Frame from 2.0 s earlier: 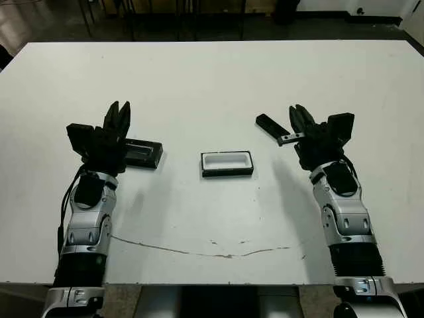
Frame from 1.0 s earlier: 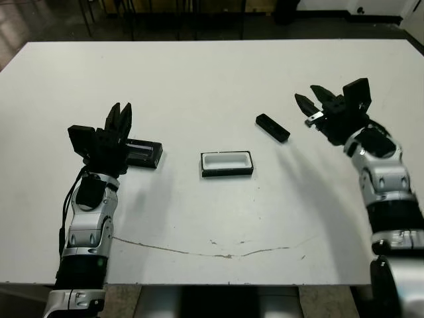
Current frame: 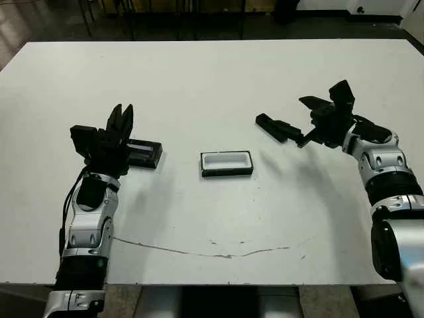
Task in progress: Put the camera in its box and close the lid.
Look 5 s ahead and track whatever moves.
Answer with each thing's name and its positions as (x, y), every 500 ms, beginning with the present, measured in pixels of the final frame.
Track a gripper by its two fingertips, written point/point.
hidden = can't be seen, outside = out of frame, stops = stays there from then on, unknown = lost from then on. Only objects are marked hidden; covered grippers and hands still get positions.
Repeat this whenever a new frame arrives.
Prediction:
slim black camera: (273, 128) (273, 128) (273, 128) (273, 128) (270, 129) (275, 118) (248, 99) (239, 126) (231, 149) (231, 158) (228, 159)
right gripper: (272, 122)/(299, 99) (265, 130)/(294, 107) (261, 137)/(291, 115) (265, 137)/(287, 122) (268, 136)/(280, 125) (275, 126)/(286, 115) (253, 110)/(258, 93) (245, 135)/(246, 117) (238, 157)/(236, 139) (239, 165)/(236, 149) (236, 165)/(233, 149)

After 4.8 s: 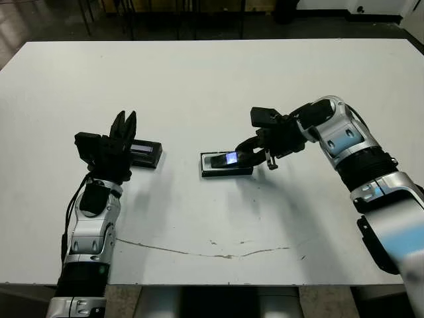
left gripper: (130, 156)/(134, 111) (131, 156)/(135, 111) (131, 156)/(135, 112) (131, 156)/(135, 112) (127, 155)/(132, 111) (111, 144)/(117, 92) (102, 136)/(120, 97) (106, 144)/(130, 122) (106, 152)/(128, 134) (100, 158)/(121, 140) (95, 163)/(118, 147)
right gripper: (238, 166)/(236, 149) (231, 165)/(228, 148) (234, 158)/(231, 130) (236, 151)/(234, 112) (242, 133)/(254, 99) (267, 147)/(268, 113) (277, 168)/(263, 126) (275, 171)/(262, 129) (274, 174)/(260, 131) (272, 176)/(258, 134) (272, 176)/(257, 135)

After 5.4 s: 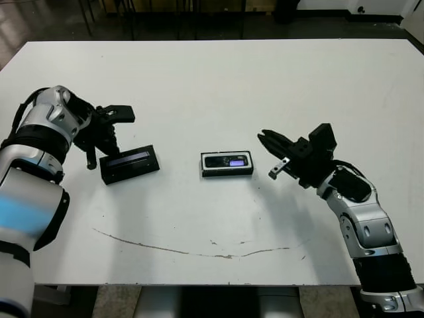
left gripper: (91, 168)/(118, 154) (87, 170)/(116, 160) (81, 172)/(110, 161) (76, 174)/(107, 164) (69, 178)/(102, 167) (61, 176)/(95, 160) (86, 165)/(98, 142) (111, 154)/(100, 124) (132, 152)/(106, 116) (138, 182)/(118, 140) (133, 189)/(115, 150)

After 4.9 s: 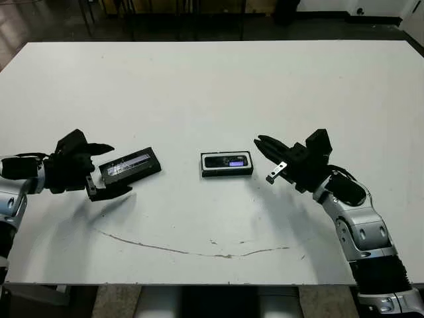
black box lid: (130, 169) (130, 169) (130, 166) (135, 148) (163, 131) (192, 143) (205, 153) (210, 156) (219, 156) (228, 157) (231, 160)
left gripper: (132, 188)/(114, 148) (137, 193)/(121, 158) (134, 179)/(119, 158) (139, 163)/(123, 143) (166, 147)/(150, 124) (192, 156)/(180, 134) (202, 167)/(192, 143) (207, 172)/(198, 147) (216, 176)/(206, 148) (223, 176)/(213, 147) (226, 177)/(217, 147)
right gripper: (269, 180)/(254, 140) (269, 180)/(254, 140) (269, 180)/(254, 140) (271, 180)/(255, 141) (280, 174)/(265, 136) (295, 164)/(279, 127) (298, 160)/(281, 123) stops

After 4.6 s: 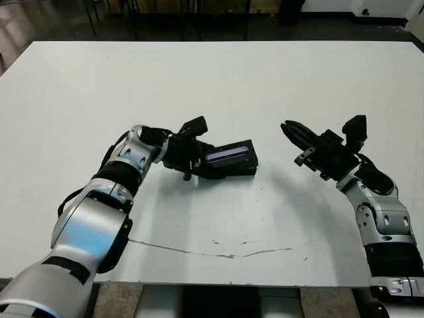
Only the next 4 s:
left gripper: (225, 176)/(215, 147) (226, 177)/(218, 147) (223, 178)/(218, 145) (214, 181)/(212, 140) (180, 155)/(164, 122) (160, 136)/(136, 102) (187, 168)/(184, 113) (211, 181)/(209, 131) (234, 195)/(234, 149)
right gripper: (297, 162)/(281, 125) (296, 162)/(280, 125) (296, 162)/(280, 125) (296, 162)/(280, 125) (294, 163)/(279, 125) (288, 161)/(280, 125) (282, 158)/(283, 124) stops

